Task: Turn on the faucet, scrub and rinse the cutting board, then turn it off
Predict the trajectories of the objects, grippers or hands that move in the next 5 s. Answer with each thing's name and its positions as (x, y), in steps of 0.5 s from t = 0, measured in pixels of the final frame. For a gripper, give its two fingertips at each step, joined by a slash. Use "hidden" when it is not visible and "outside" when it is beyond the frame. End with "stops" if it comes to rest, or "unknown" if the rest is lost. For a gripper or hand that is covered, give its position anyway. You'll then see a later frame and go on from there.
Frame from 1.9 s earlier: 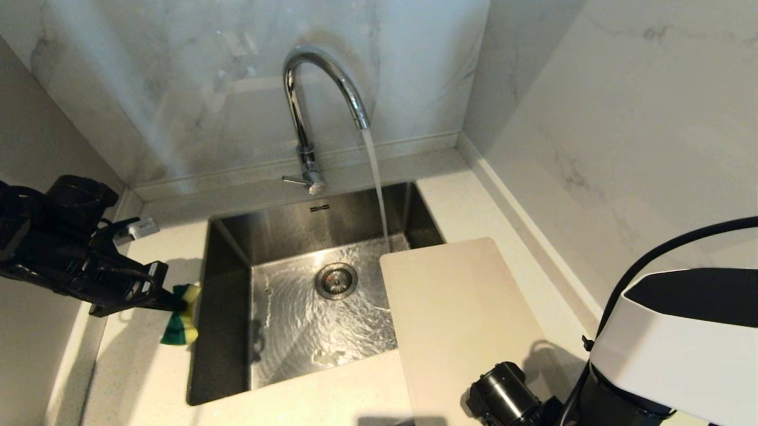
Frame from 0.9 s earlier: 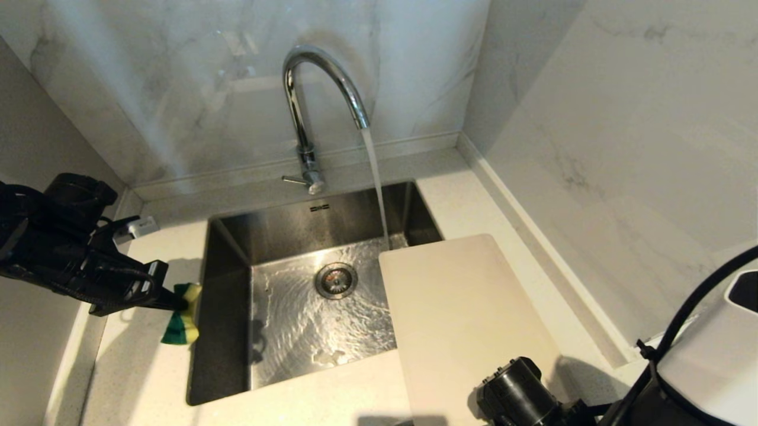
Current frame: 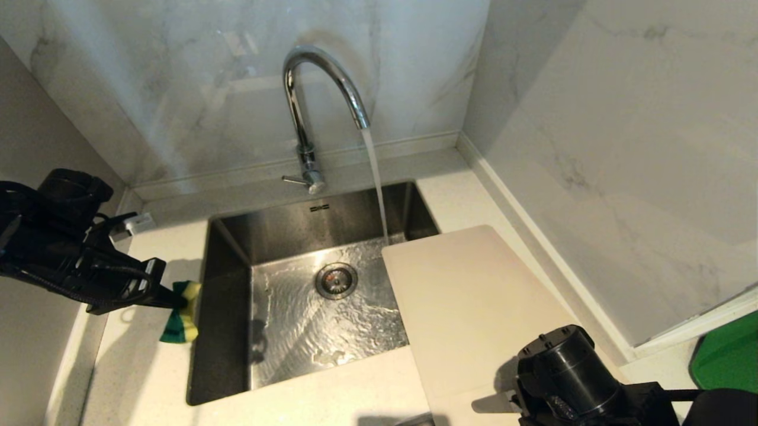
beige cutting board: (489, 328) (503, 323) (510, 317) (504, 297) (466, 310) (432, 313) (406, 298) (399, 295) (396, 268) (395, 259) (388, 262)
robot's right gripper: (525, 418)/(521, 405) (544, 392)/(539, 381) (548, 356)/(544, 347) (547, 322)/(544, 314) (518, 345)/(514, 337) (501, 315)/(496, 309) (482, 284)/(477, 281) (473, 280)/(467, 278) (460, 252)/(455, 250) (454, 246)/(450, 244) (445, 249)/(441, 246)

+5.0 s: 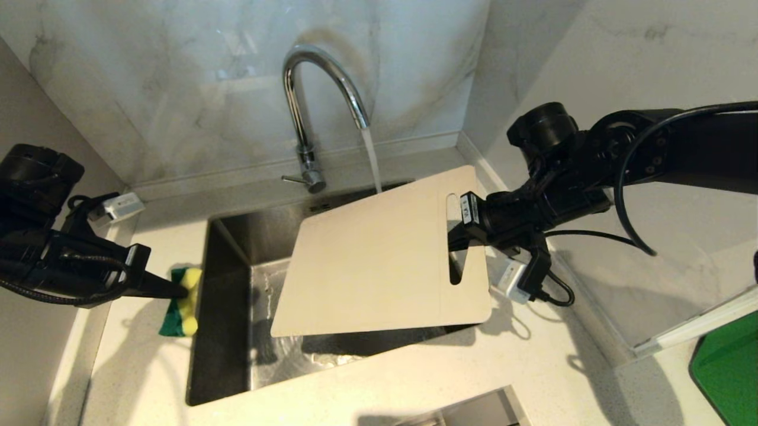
beige cutting board: (388, 262) (388, 259) (399, 253) (400, 244) (396, 237) (389, 236) (376, 239) (364, 242) (358, 247) (354, 253) (348, 265)
robot's right gripper: (445, 249)/(441, 246) (441, 248)/(437, 246) (455, 243)/(451, 240) (453, 241)/(450, 239) (448, 234)/(445, 232) (439, 230)/(436, 228) (428, 232)/(424, 230) (419, 235)/(416, 233) (415, 239)/(412, 237) (414, 241)/(411, 239) (404, 250)/(401, 248)

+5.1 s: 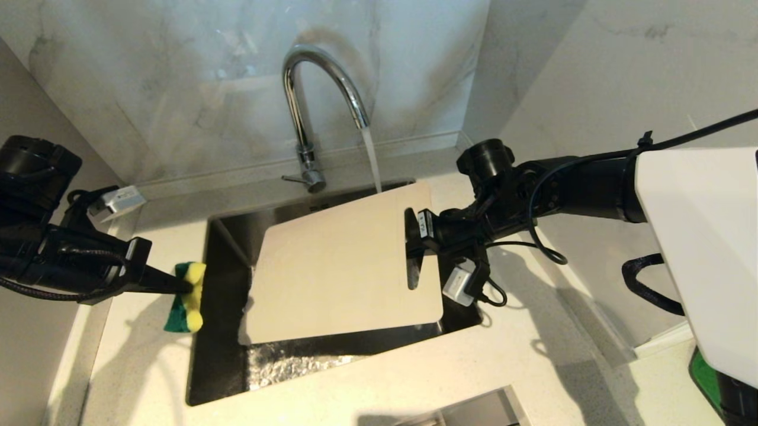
beige cutting board: (346, 270) (337, 272) (326, 276) (317, 279) (319, 279) (324, 280) (330, 282) (332, 280) (328, 278) (322, 280) (324, 282)
yellow and green sponge: (186, 297) (196, 295) (241, 248) (292, 234) (307, 246) (284, 264) (261, 283) (242, 292) (250, 276) (291, 239) (319, 222)
robot's left gripper: (183, 292)/(184, 291) (195, 292)/(195, 292) (235, 238)/(236, 237) (295, 225)/(296, 224) (317, 239)/(318, 239) (295, 252)/(296, 252) (259, 279)/(260, 279) (234, 294)/(235, 294) (232, 267)/(232, 266) (271, 215)/(272, 214) (323, 216)/(324, 216)
robot's right gripper: (403, 255)/(399, 253) (396, 257)/(393, 255) (389, 259)/(385, 257) stops

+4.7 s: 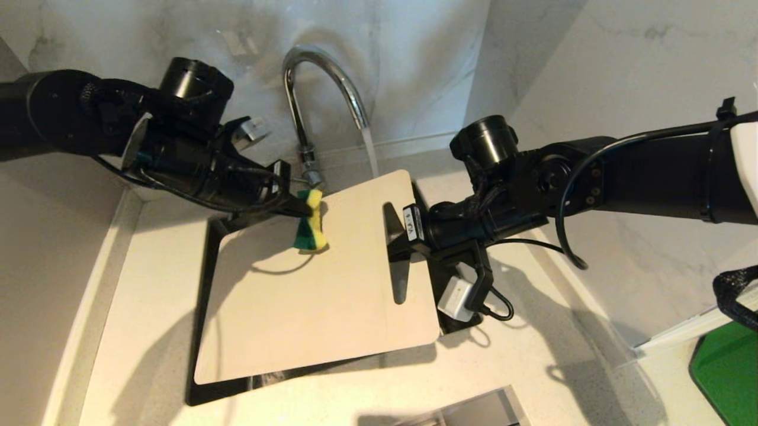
beige cutting board: (320, 282) (326, 283) (329, 283) (330, 281) (329, 279) (320, 276) (318, 274) (331, 273) stops
yellow and green sponge: (310, 221) (319, 224) (293, 236) (249, 258) (229, 262) (249, 244) (306, 269) (319, 291) (283, 303) (247, 310) (230, 306)
robot's left gripper: (304, 215)/(305, 214) (320, 221)/(321, 221) (289, 230)/(289, 230) (247, 255)/(248, 254) (221, 261)/(221, 261) (240, 235)/(240, 235) (313, 260)/(314, 260) (315, 286)/(316, 286) (279, 299)/(280, 299) (244, 307)/(245, 306) (219, 313)/(220, 312)

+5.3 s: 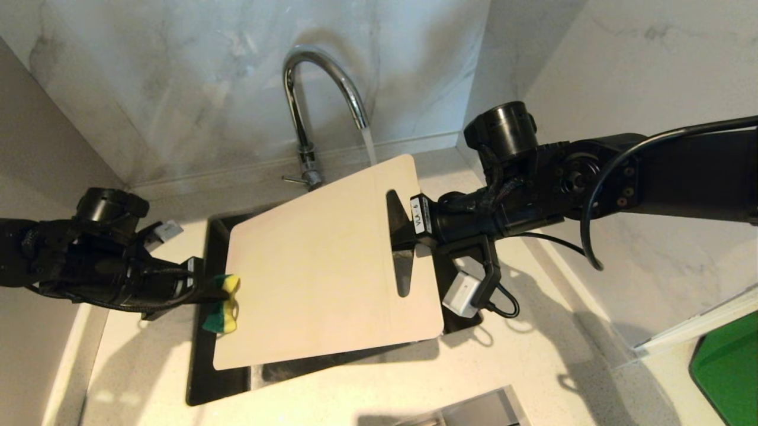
beige cutting board: (329, 269) (316, 262) (314, 249) (322, 247) (331, 247) (330, 247) (329, 245) (327, 243) (317, 251) (312, 259) (320, 262)
yellow and green sponge: (221, 304) (279, 284) (317, 312) (316, 316) (287, 331) (245, 326) (223, 323) (209, 319) (240, 273) (309, 229) (336, 245)
robot's left gripper: (222, 299)/(223, 298) (281, 277)/(281, 277) (317, 307)/(318, 306) (310, 312)/(311, 312) (281, 327)/(282, 326) (239, 320)/(240, 319) (212, 333)/(212, 333) (206, 315)/(207, 314) (226, 264)/(227, 264) (307, 222)/(308, 221) (340, 246)/(341, 246)
robot's right gripper: (385, 247)/(382, 245) (383, 239)/(380, 237) (381, 229)/(378, 227) (381, 231)/(378, 229) (382, 232)/(378, 230) (381, 232)/(378, 230) (382, 230)/(378, 229) (383, 228)/(379, 226) (383, 232)/(379, 231) (379, 240)/(376, 238) (382, 240)/(378, 239)

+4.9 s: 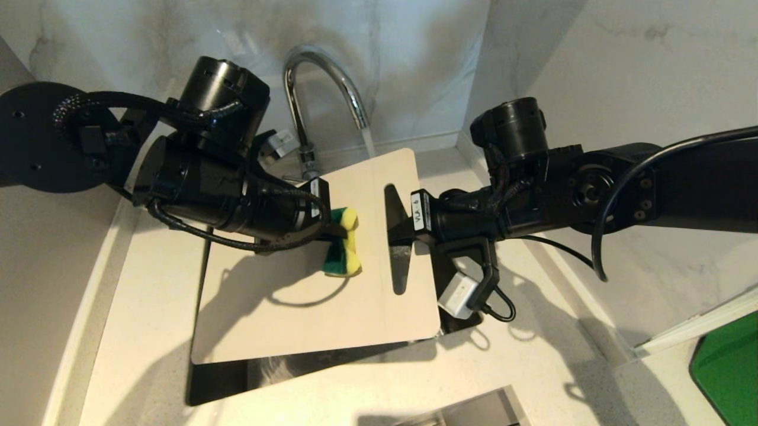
beige cutting board: (319, 262) (330, 263) (332, 261) (329, 259) (324, 252) (318, 240) (318, 246) (328, 265) (348, 271) (368, 260) (379, 257)
yellow and green sponge: (341, 243) (302, 258) (259, 274) (223, 283) (214, 267) (212, 237) (198, 215) (191, 210) (191, 208) (199, 201) (207, 200)
robot's left gripper: (341, 242)/(342, 241) (302, 256)/(302, 255) (251, 279)/(251, 279) (215, 285)/(215, 284) (209, 259)/(210, 259) (203, 234)/(204, 233) (189, 207)/(190, 207) (186, 204)/(186, 203) (181, 204)/(182, 203) (192, 194)/(193, 194) (204, 197)/(205, 196)
robot's right gripper: (381, 240)/(378, 238) (382, 236)/(379, 234) (385, 232)/(381, 231) (387, 230)/(384, 228) (391, 229)/(388, 227) (390, 210)/(387, 207) (398, 219)/(395, 216) (402, 242)/(399, 239) (414, 253)/(411, 251) (431, 238)/(428, 236) (440, 236)/(437, 234)

